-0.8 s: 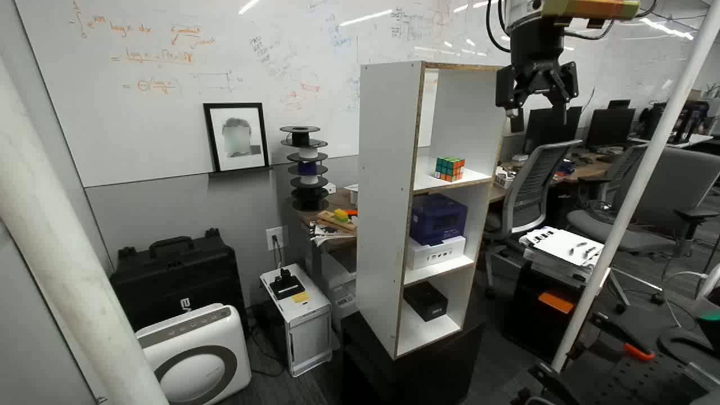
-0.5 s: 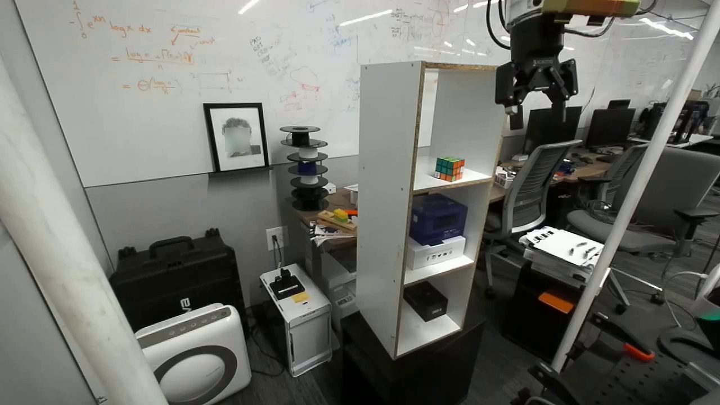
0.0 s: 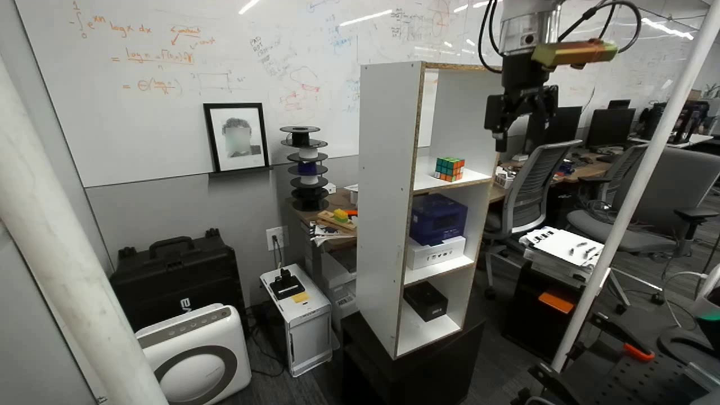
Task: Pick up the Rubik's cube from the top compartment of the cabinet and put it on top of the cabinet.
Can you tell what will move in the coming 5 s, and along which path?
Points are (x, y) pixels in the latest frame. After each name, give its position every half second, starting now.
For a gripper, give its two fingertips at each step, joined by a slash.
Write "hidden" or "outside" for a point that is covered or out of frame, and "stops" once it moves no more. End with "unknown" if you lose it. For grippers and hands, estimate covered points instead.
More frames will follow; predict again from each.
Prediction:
Rubik's cube: (449, 169) (449, 169) (449, 169) (449, 169) (449, 169) (448, 168) (446, 170) (449, 165) (461, 121) (487, 19) (480, 8)
gripper: (536, 142)/(503, 151) (499, 170)/(473, 181) (469, 172)/(448, 183) (474, 164)/(453, 174) (471, 161)/(449, 167) (458, 166)/(443, 167) (454, 168)/(439, 169) (460, 168)/(441, 166) (475, 122)/(452, 114) (504, 17)/(479, 1) (492, 12)/outside

